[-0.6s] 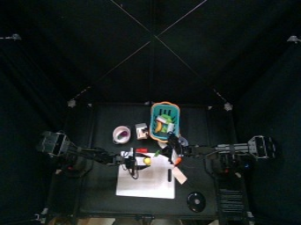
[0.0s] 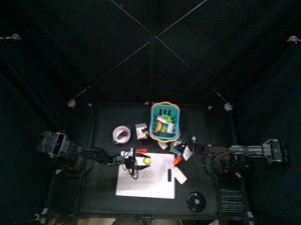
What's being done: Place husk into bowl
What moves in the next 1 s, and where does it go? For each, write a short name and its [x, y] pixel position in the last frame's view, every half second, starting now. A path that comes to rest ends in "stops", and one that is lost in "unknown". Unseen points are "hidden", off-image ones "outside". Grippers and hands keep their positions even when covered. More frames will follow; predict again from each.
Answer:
green corn husk: [174, 150] [181, 148] [181, 149]
robot's right gripper: [177, 148] [185, 147] [185, 147]

